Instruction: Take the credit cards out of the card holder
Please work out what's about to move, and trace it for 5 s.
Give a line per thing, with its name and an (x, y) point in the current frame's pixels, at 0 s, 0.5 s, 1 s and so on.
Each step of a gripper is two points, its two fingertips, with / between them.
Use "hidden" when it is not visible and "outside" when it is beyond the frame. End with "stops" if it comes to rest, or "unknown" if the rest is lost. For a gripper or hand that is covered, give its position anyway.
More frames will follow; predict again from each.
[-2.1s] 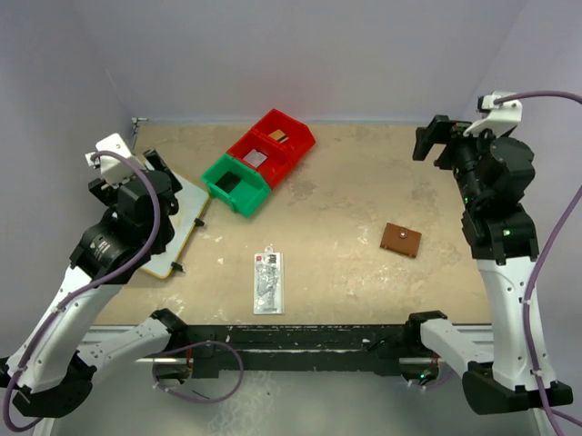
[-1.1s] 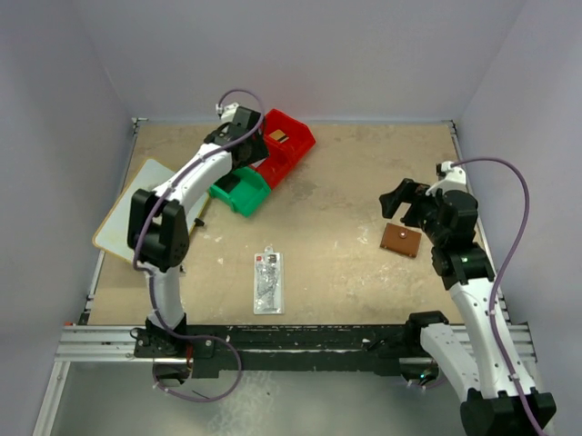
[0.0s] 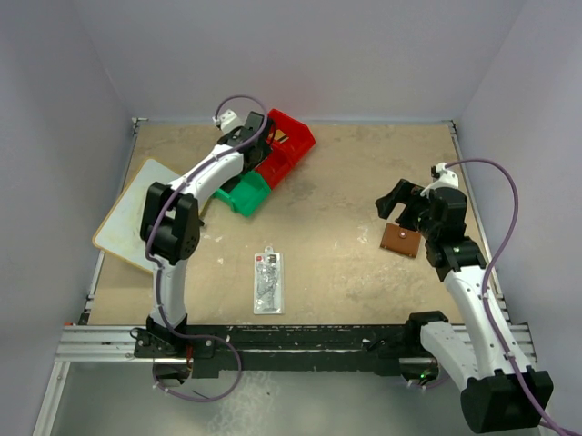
green and red three-bin tray: (259, 162) (260, 162) (266, 164) (280, 176) (293, 190) (300, 201) (296, 197) (296, 198) (299, 197) stops
left gripper: (256, 166)/(270, 151) (253, 174)/(264, 166) (254, 179)/(261, 175) (263, 189)/(270, 186) (272, 199)/(279, 197) (275, 206)/(282, 206) (270, 196)/(277, 196) (270, 197)/(277, 197) (273, 200)/(281, 200) (294, 208)/(299, 220) (325, 224)/(323, 257)

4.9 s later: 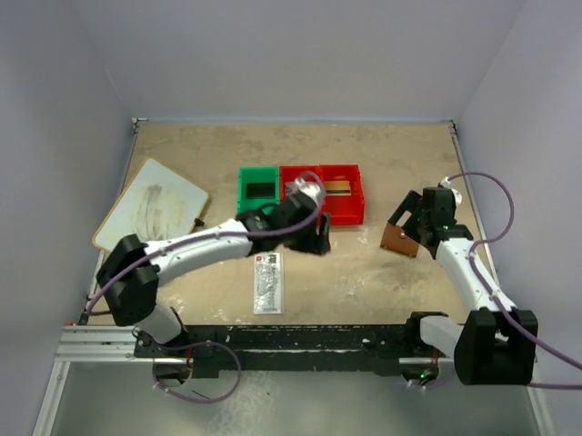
brown leather card holder: (401, 240) (401, 240) (366, 236) (366, 236) (366, 236) (362, 237) (363, 237) (335, 263) (312, 276) stops
clear plastic stationery packet: (268, 282) (268, 282) (239, 270) (235, 268) (234, 269) (218, 281) stops
left gripper: (326, 218)/(325, 253) (309, 272)/(307, 293) (277, 266)/(273, 285) (284, 255)/(279, 277) (293, 243)/(291, 262) (276, 243)/(272, 262) (275, 240)/(274, 260) (279, 234)/(285, 257) (295, 230)/(306, 255) (307, 250)/(308, 266) (304, 254)/(305, 267)
right gripper: (390, 223)/(406, 234) (394, 224)/(410, 237) (355, 248)/(374, 257) (363, 236)/(381, 245) (365, 232)/(380, 238) (364, 239)/(379, 245) (366, 232)/(378, 236) (342, 258)/(353, 260) (322, 268)/(332, 270) (323, 266)/(332, 268) (326, 264)/(333, 264)

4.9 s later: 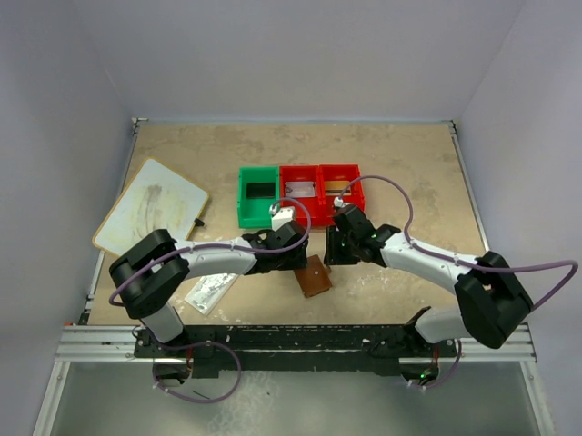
brown leather card holder: (312, 276) (312, 276) (312, 276) (315, 275) (316, 274) (317, 270) (313, 262) (294, 265) (296, 270) (303, 274) (303, 274)
left gripper: (304, 254)/(305, 267) (304, 254)/(305, 267) (304, 254)/(305, 267) (304, 254)/(304, 267) (304, 254)/(304, 267) (298, 242)/(301, 262) (282, 225)/(292, 255) (266, 228)/(277, 259) (271, 230)/(282, 257) (290, 230)/(301, 260) (296, 235)/(306, 264)
right gripper: (326, 263)/(334, 264) (323, 265)/(331, 266) (318, 269)/(330, 269) (326, 269)/(334, 270) (330, 265)/(334, 266) (329, 258)/(332, 260) (317, 249)/(319, 252) (299, 246)/(302, 249) (328, 256)/(331, 258) (337, 273)/(340, 275) (338, 273)/(341, 275)

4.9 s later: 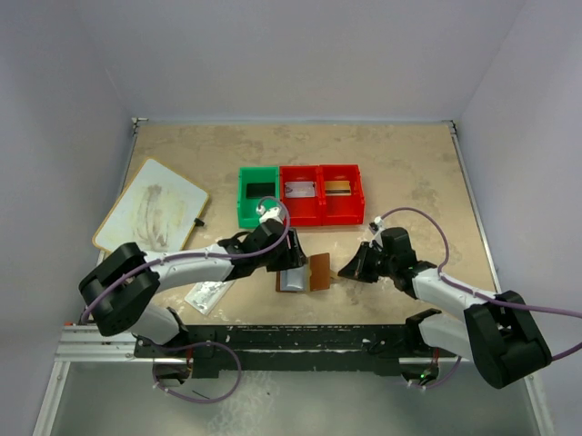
brown leather card holder: (303, 274) (303, 274) (307, 275) (307, 276) (309, 279) (309, 279) (309, 279) (309, 279) (312, 278) (320, 277) (321, 277)
left gripper: (295, 234)/(305, 264) (310, 237)/(319, 266) (316, 249)/(323, 271) (314, 254)/(317, 274) (302, 249)/(305, 267) (300, 253)/(302, 271) (301, 256)/(303, 273) (300, 257)/(301, 274) (304, 257)/(306, 274) (310, 257)/(315, 276) (314, 256)/(319, 275)
right gripper: (338, 273)/(341, 275) (338, 266)/(346, 270) (335, 247)/(346, 253) (323, 263)/(333, 267) (325, 272)/(335, 275) (325, 272)/(334, 275) (324, 271)/(333, 274) (324, 271)/(333, 273) (323, 269)/(332, 273) stops

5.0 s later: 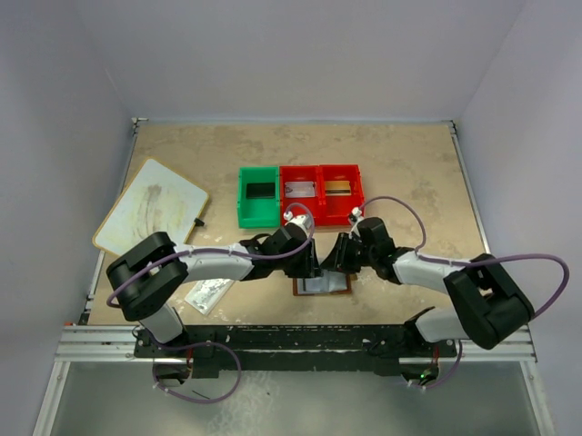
left gripper: (315, 256)/(319, 275) (313, 255)/(316, 273) (315, 255)/(320, 275) (321, 257)/(326, 278) (324, 255)/(329, 276) (328, 254)/(335, 275) (334, 256)/(342, 278) (335, 257)/(342, 280) (335, 260)/(335, 283) (328, 248)/(332, 272) (326, 256)/(331, 278)
right gripper: (321, 266)/(331, 271) (323, 270)/(329, 272) (323, 269)/(330, 273) (327, 269)/(336, 274) (331, 267)/(342, 274) (337, 267)/(349, 275) (343, 265)/(355, 273) (342, 264)/(354, 271) (339, 267)/(349, 275) (336, 268)/(346, 274) (333, 270)/(343, 275)

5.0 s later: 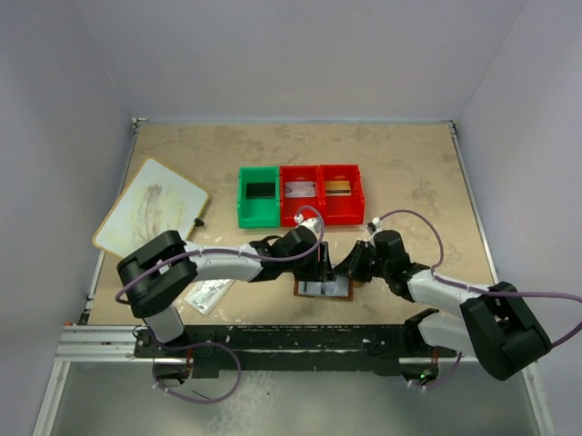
left gripper: (326, 257)/(331, 279) (331, 263)/(337, 286) (345, 263)/(350, 286) (335, 259)/(340, 282) (310, 251)/(317, 273) (312, 266)/(315, 281) stops
right gripper: (333, 271)/(343, 275) (337, 270)/(349, 276) (350, 261)/(360, 269) (345, 263)/(356, 269) (330, 272)/(342, 278) (327, 278)/(338, 282) (329, 279)/(337, 282) (331, 278)/(337, 281) (333, 278)/(339, 281) stops

